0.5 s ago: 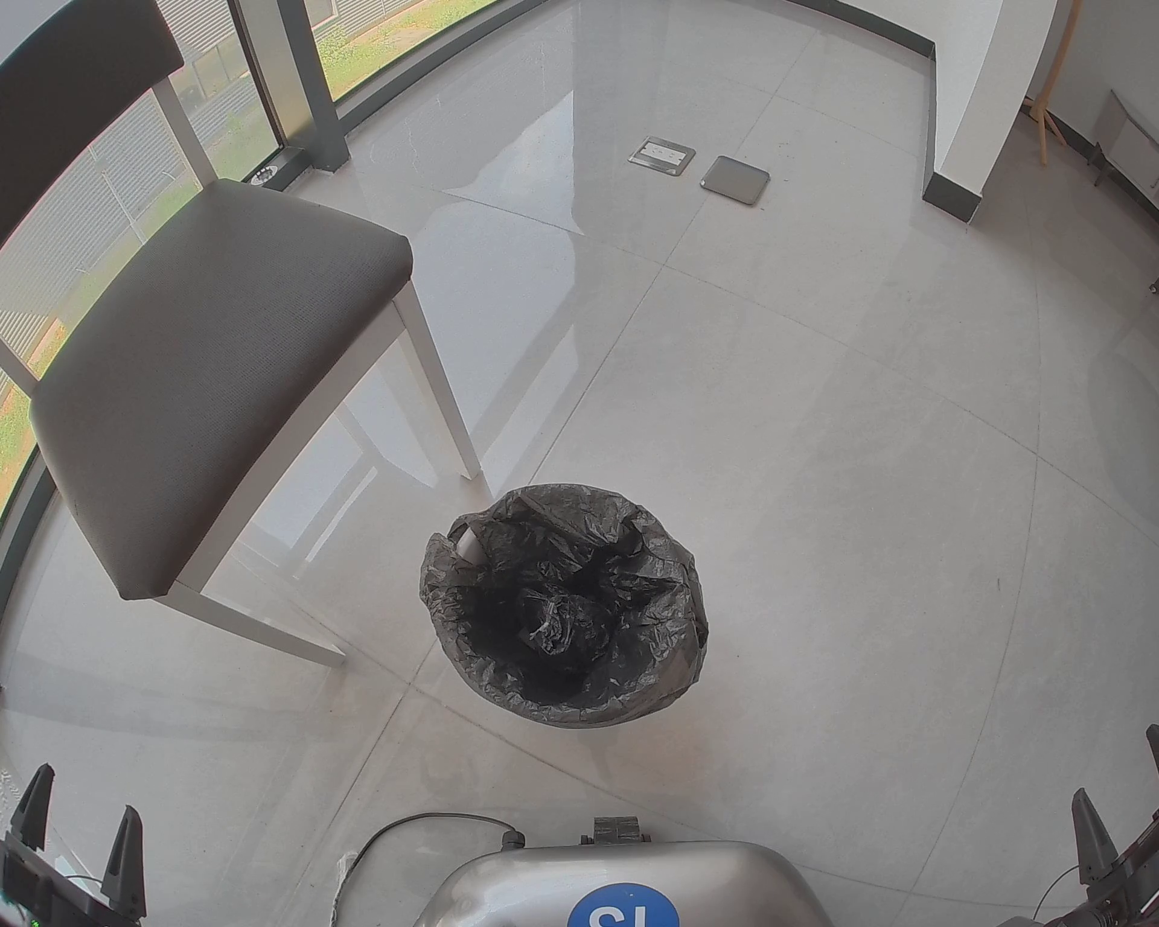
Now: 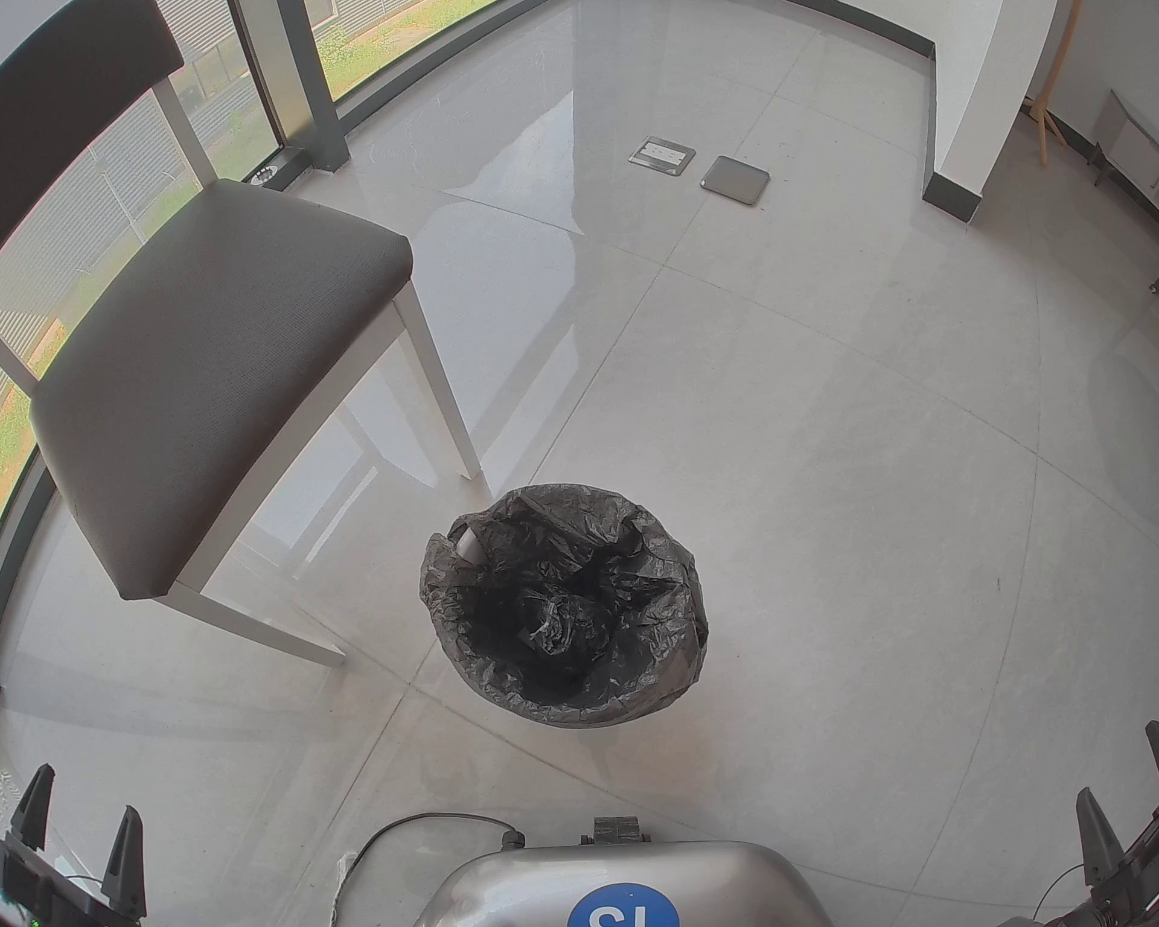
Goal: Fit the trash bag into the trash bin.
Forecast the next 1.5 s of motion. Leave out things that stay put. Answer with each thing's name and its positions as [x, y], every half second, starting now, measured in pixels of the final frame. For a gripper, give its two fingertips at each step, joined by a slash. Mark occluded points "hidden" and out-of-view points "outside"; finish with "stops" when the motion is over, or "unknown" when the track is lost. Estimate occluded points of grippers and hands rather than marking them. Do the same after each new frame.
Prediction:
robot's right gripper: [1088, 788]/[1150, 726] [1112, 757]/outside [1102, 770]/[1158, 723] [1112, 757]/outside

